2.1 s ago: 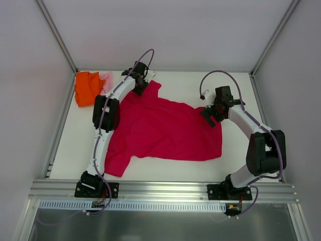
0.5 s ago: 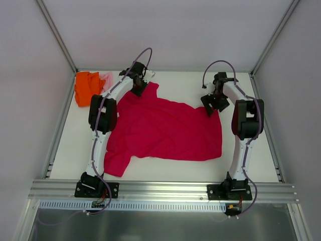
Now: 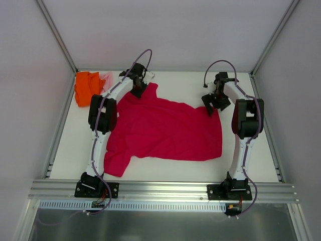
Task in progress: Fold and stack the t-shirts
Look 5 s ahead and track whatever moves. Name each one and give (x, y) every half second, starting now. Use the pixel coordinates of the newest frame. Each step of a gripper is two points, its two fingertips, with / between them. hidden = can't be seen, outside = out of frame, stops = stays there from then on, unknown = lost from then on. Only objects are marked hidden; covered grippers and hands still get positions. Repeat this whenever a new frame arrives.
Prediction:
red t-shirt: (160, 130) (160, 129) (160, 129) (160, 129) (160, 129) (160, 130) (160, 131) (160, 134) (160, 136) stops
robot's left gripper: (139, 98)/(140, 98) (139, 98)/(140, 98) (139, 98)/(140, 98) (140, 98)/(140, 98) (140, 98)/(140, 99) (138, 99)/(138, 99) (136, 96)/(137, 96) (130, 106)/(131, 107) (126, 122)/(127, 123) (125, 129)/(125, 129) (121, 119)/(130, 132)
robot's right gripper: (210, 115)/(221, 110) (209, 110)/(220, 105) (208, 99)/(220, 94) (206, 106)/(216, 102) (211, 108)/(211, 108) (214, 114)/(214, 114) (218, 109)/(218, 109) (217, 115)/(217, 115) (216, 128)/(216, 128) (216, 130)/(216, 130) (212, 140)/(221, 129)

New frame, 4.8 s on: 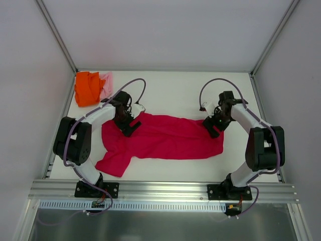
robot's left gripper: (120, 124)/(130, 136) (119, 106)/(130, 121) (110, 125)/(119, 142) (106, 148)/(111, 165) (106, 155)/(111, 170) (106, 153)/(113, 167) (105, 153)/(113, 168) (106, 153)/(113, 167) (107, 156)/(111, 163) (106, 158)/(110, 165) (108, 160)/(109, 160)
robot's right gripper: (212, 137)/(220, 128) (214, 140)/(223, 128) (217, 145)/(225, 132) (216, 149)/(224, 136) (214, 149)/(221, 136) (212, 151)/(219, 139) (216, 156)/(221, 144) (217, 162)/(222, 148) (217, 163)/(221, 150) (214, 156)/(218, 144) (217, 147)/(217, 147)

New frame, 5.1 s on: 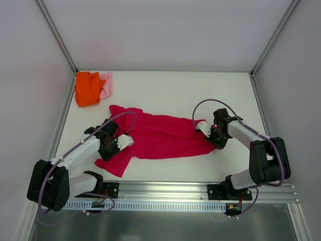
red t-shirt: (159, 138) (160, 134) (162, 130) (164, 126) (165, 123) (166, 119) stops
robot's left gripper: (109, 159)/(109, 160) (112, 139)/(112, 139) (114, 127)/(115, 127) (113, 121)/(114, 121) (112, 112)/(113, 112) (113, 109)/(114, 109) (112, 102)/(118, 106) (102, 92)/(119, 100) (108, 101)/(124, 112) (111, 111)/(126, 120) (124, 104)/(124, 104)
robot's right gripper: (217, 147)/(217, 147) (216, 139)/(216, 139) (216, 123)/(216, 123) (220, 119)/(220, 119) (222, 114)/(223, 114) (224, 107)/(224, 107) (219, 109)/(230, 103) (221, 111)/(235, 103) (223, 108)/(232, 103) (220, 111)/(232, 104) (220, 104)/(220, 104)

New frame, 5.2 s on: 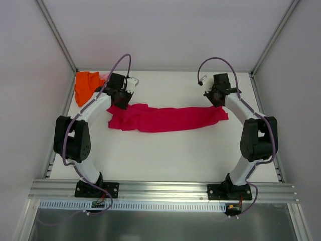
robot's left gripper: (127, 107)/(127, 107) (132, 115)/(133, 115) (131, 118)/(132, 118) (132, 103)/(132, 103) (136, 107)/(136, 107) (132, 101)/(133, 101) (132, 112)/(132, 113) (133, 116)/(133, 116) (133, 118)/(134, 118) (133, 117)/(133, 117) (136, 115)/(137, 115)
robot's right gripper: (216, 102)/(216, 102) (208, 109)/(208, 109) (208, 118)/(208, 118) (206, 133)/(206, 133) (206, 130)/(206, 130) (206, 119)/(206, 119) (207, 126)/(207, 126) (206, 133)/(206, 133) (204, 136)/(204, 136) (206, 134)/(206, 134) (205, 137)/(205, 137)

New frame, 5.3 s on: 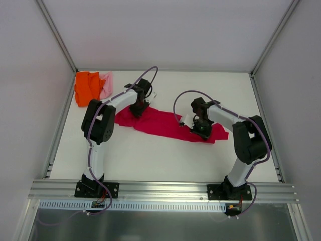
red t-shirt: (168, 124) (168, 123) (168, 123) (168, 123) (168, 123) (169, 123) (171, 125) (175, 127) stops
robot's left gripper: (137, 117)/(137, 118) (137, 117)/(137, 118) (137, 117)/(137, 118) (137, 118)/(137, 118) (136, 117)/(136, 117) (138, 112)/(139, 112) (146, 110)/(146, 110) (149, 107)/(149, 107) (150, 98)/(150, 99) (142, 104)/(142, 104) (143, 104)/(143, 104)
robot's right gripper: (205, 139)/(205, 139) (205, 129)/(205, 129) (206, 121)/(206, 121) (206, 127)/(206, 127) (205, 130)/(205, 130) (201, 138)/(201, 138) (195, 146)/(195, 146) (195, 133)/(195, 133) (207, 127)/(207, 127) (211, 132)/(211, 132) (209, 123)/(209, 123)

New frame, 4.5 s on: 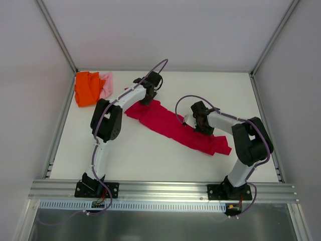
red t-shirt: (175, 127) (175, 127) (175, 127) (175, 127) (175, 127) (176, 127) (175, 128) (173, 130) (172, 131) (172, 132) (173, 130)
robot's left gripper: (142, 103)/(142, 104) (142, 103)/(142, 104) (154, 115)/(154, 116) (162, 118)/(162, 118) (161, 124)/(162, 124) (161, 123)/(161, 123) (161, 118)/(161, 119) (163, 118)/(163, 119) (168, 120)/(168, 120) (175, 122)/(176, 122) (167, 107)/(167, 108)
robot's right gripper: (211, 132)/(211, 132) (209, 124)/(209, 124) (205, 118)/(205, 118) (194, 128)/(194, 128) (189, 134)/(189, 134) (188, 137)/(188, 137) (184, 139)/(184, 139) (181, 144)/(181, 144) (180, 147)/(180, 147) (178, 149)/(178, 149) (180, 139)/(180, 131)

